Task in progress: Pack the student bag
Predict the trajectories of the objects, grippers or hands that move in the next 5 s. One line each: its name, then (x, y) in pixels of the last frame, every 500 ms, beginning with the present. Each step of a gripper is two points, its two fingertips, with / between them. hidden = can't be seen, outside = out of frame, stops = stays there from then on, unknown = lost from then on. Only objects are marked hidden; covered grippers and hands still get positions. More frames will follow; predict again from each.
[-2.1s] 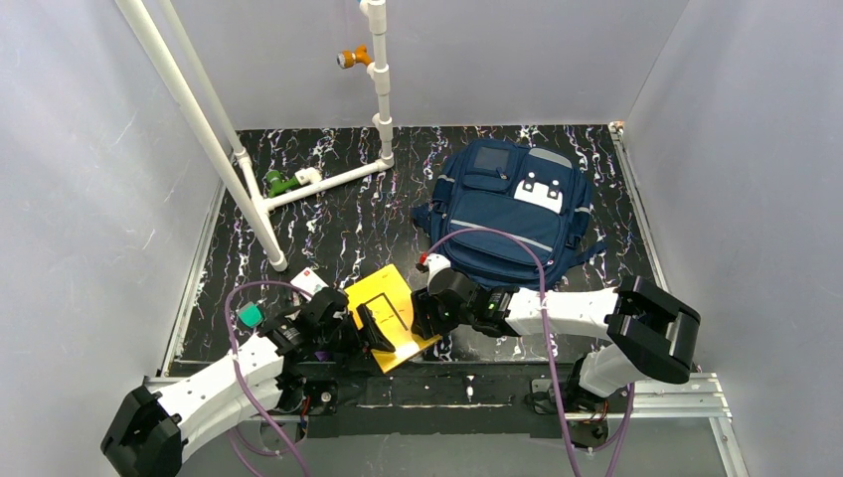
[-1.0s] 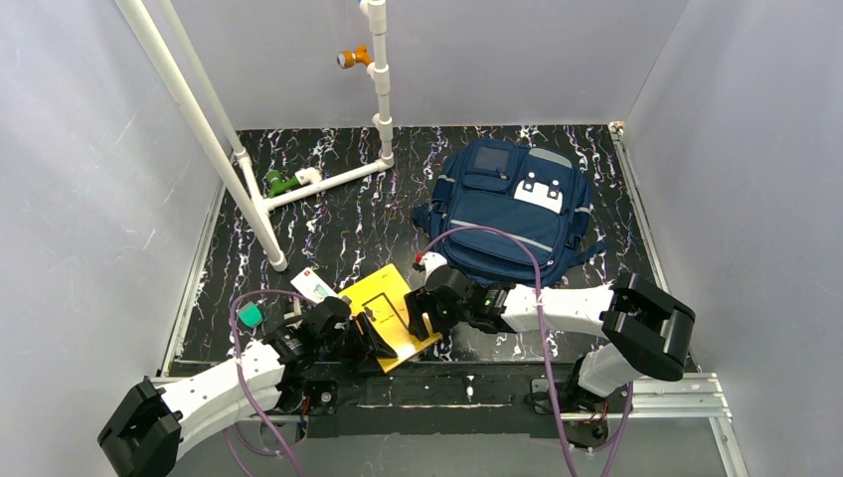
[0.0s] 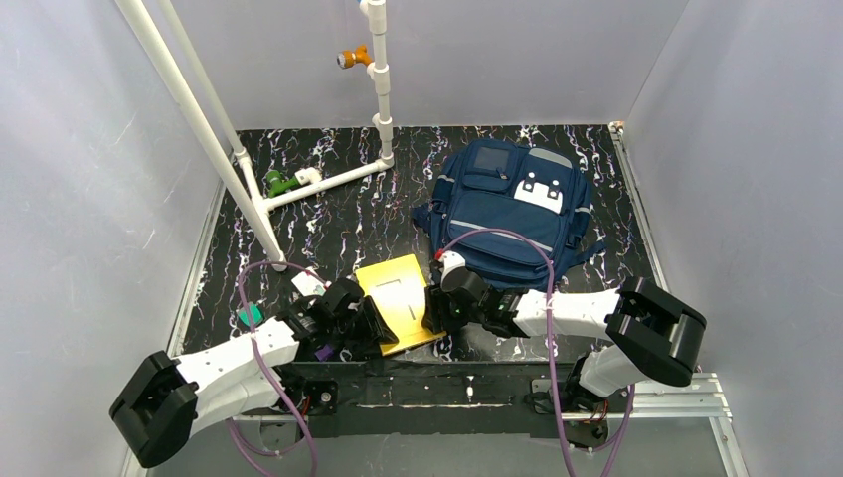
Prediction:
yellow book: (400, 304) (402, 298) (403, 295) (407, 287) (417, 274) (416, 272) (412, 269) (433, 254) (465, 241) (477, 235) (487, 223)
left gripper: (398, 341)/(370, 300) (392, 332)/(368, 299) (390, 328)/(370, 308) (394, 316)/(381, 311) (414, 297)/(403, 298) (415, 296)/(406, 292) (405, 291)/(398, 285) (419, 272)/(411, 271) (445, 256)/(434, 261) (452, 251)/(439, 261) (458, 245)/(442, 263)
right gripper: (429, 331)/(427, 289) (429, 329)/(429, 286) (429, 329)/(432, 285) (426, 328)/(433, 285) (421, 334)/(428, 292) (423, 339)/(428, 296) (438, 309)/(444, 269) (463, 261)/(471, 246) (482, 238)/(492, 251) (492, 233)/(504, 248) (500, 219)/(512, 236)

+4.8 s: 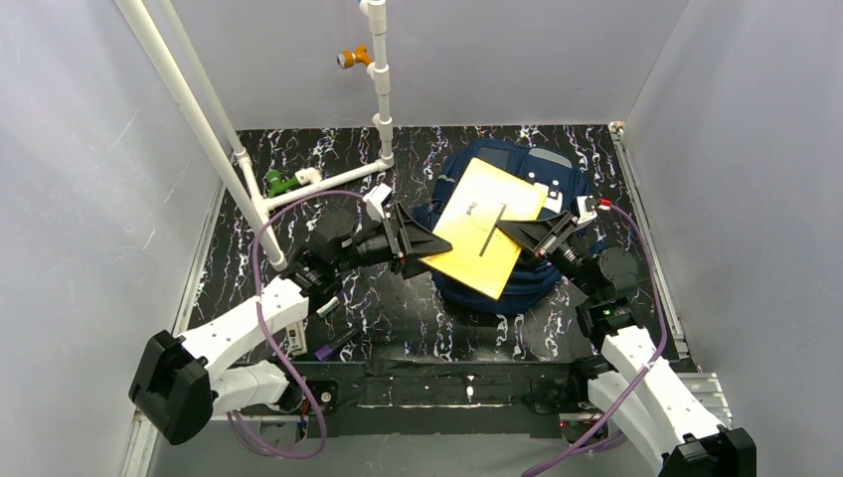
yellow book: (483, 228) (496, 213) (469, 202) (397, 202) (361, 216) (357, 225) (359, 226) (359, 229) (361, 237) (391, 253) (440, 243)
left gripper: (452, 246)/(435, 266) (473, 242)/(458, 256) (456, 238)/(443, 249) (393, 239)/(383, 251) (360, 248)/(350, 259) (355, 254)/(345, 265) (357, 255)/(347, 265) (357, 257)/(347, 268) (358, 263)/(348, 274) (383, 275)/(372, 284) (432, 259)/(421, 268)
right gripper: (497, 223)/(508, 238) (509, 211)/(519, 229) (516, 215)/(528, 231) (499, 236)/(515, 243) (470, 250)/(484, 248) (473, 255)/(487, 257) (473, 251)/(486, 254) (470, 249)/(482, 253) (471, 237)/(481, 240) (476, 219)/(486, 224) (476, 221)/(485, 226)

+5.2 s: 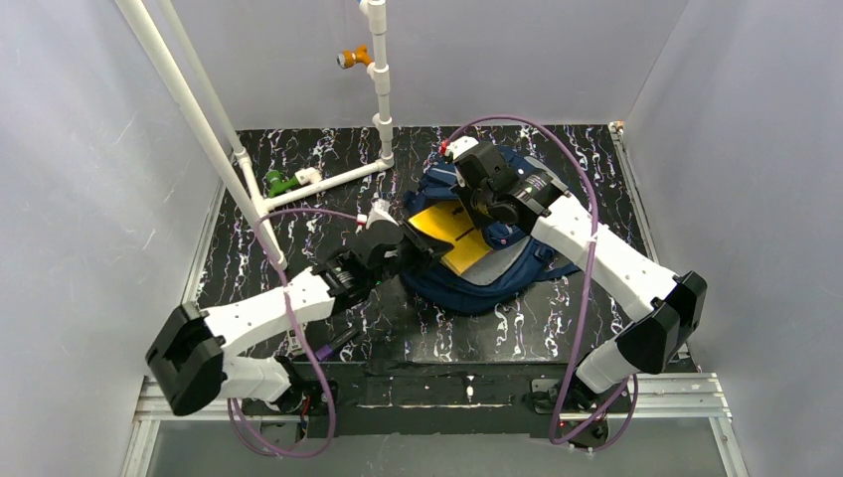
yellow book: (460, 232) (471, 223) (464, 224) (445, 231) (434, 235) (438, 236) (439, 237) (447, 238) hidden hidden hidden
navy blue backpack: (490, 229) (482, 234) (466, 241) (447, 245) (437, 248) (441, 248) (442, 249) (447, 249) (447, 251) (451, 253) (454, 255)
left gripper: (453, 246)/(441, 256) (466, 237)/(454, 247) (452, 237)/(436, 238) (417, 238)/(396, 218) (395, 238)/(371, 207) (397, 245)/(379, 217) (400, 249)/(389, 235) (402, 249)/(395, 238) (397, 254)/(392, 241) (396, 259)/(391, 245) (396, 273)/(389, 251)
right gripper: (476, 221)/(485, 227) (481, 226)/(490, 231) (481, 235)/(489, 242) (475, 248)/(481, 256) (472, 256)/(478, 266) (476, 257)/(481, 266) (478, 257)/(483, 266) (478, 260)/(483, 262) (459, 266)/(465, 234) (422, 253)/(433, 213) (393, 237)/(410, 205)

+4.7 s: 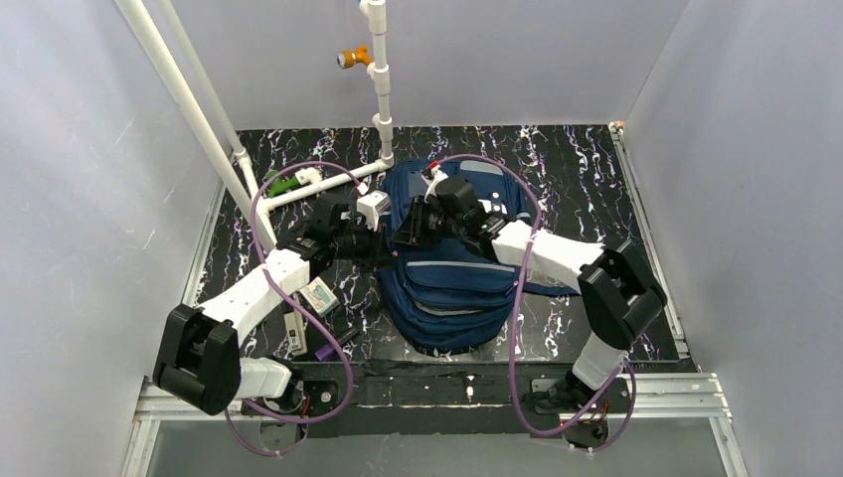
navy blue backpack: (453, 254) (454, 256) (456, 257) (457, 258) (458, 258) (458, 258) (459, 258) (460, 258) (463, 258) (477, 257) (491, 258)
left gripper: (396, 262)/(391, 248) (396, 283)/(387, 254) (409, 305)/(394, 270) (411, 306)/(394, 269) (395, 289)/(372, 253) (390, 284)/(365, 248) (400, 281)/(377, 249) (412, 279)/(391, 250) (424, 277)/(408, 253) (436, 276)/(431, 263) (431, 269)/(426, 255)
right gripper: (398, 241)/(414, 204) (388, 234)/(407, 205) (400, 230)/(410, 198) (425, 268)/(428, 229) (425, 329)/(422, 298) (400, 338)/(396, 308) (405, 331)/(402, 305) (416, 321)/(414, 301) (428, 314)/(427, 298) (451, 314)/(449, 301) (470, 317)/(469, 305)

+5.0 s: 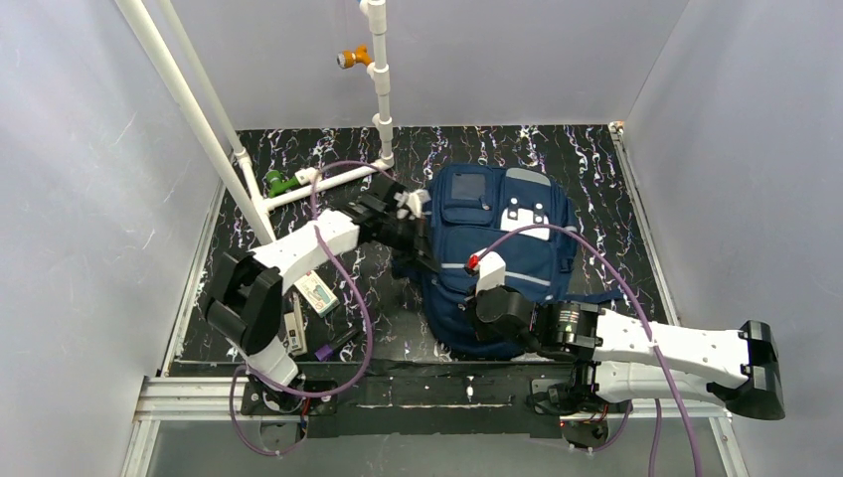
navy blue backpack: (497, 258) (452, 256) (452, 256) (452, 256) (451, 257) (442, 260) (433, 265) stops
left gripper: (437, 270)/(432, 257) (388, 264)/(384, 245) (403, 290)/(392, 266) (436, 312)/(425, 302) (450, 310)/(439, 301) (425, 317)/(416, 306) (392, 327)/(385, 315) (400, 325)/(393, 314) (423, 318)/(415, 306) stops
right gripper: (470, 316)/(469, 304) (466, 318)/(464, 307) (462, 316)/(461, 304) (462, 316)/(461, 304) (464, 314)/(463, 302) (473, 308)/(471, 296) (479, 296)/(479, 284) (494, 282)/(500, 254) (494, 285)/(509, 242) (474, 301)/(493, 261) (476, 300)/(492, 265)

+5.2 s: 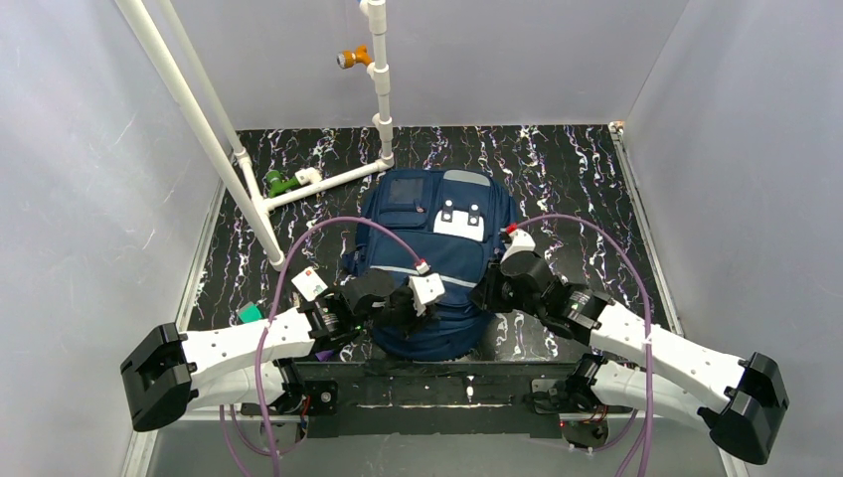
navy blue backpack: (435, 262) (430, 262) (429, 262) (436, 260) (472, 245) (475, 245) (474, 244) (475, 243) (477, 242) (494, 237) (498, 236)
left gripper: (427, 318)/(418, 307) (422, 325)/(437, 289) (403, 290)/(403, 242) (413, 281)/(413, 234) (439, 256)/(445, 211) (435, 314)/(447, 278) (449, 305)/(459, 278) (453, 303)/(463, 279) (441, 304)/(451, 278) (399, 290)/(407, 260) (428, 291)/(441, 266)
right gripper: (474, 300)/(490, 270) (472, 267)/(493, 226) (465, 252)/(490, 211) (473, 265)/(496, 235) (494, 263)/(507, 271) (496, 261)/(509, 270) (498, 260)/(511, 269) (500, 258)/(513, 268) (501, 257)/(517, 271) (524, 247)/(546, 256) (528, 245)/(551, 253)

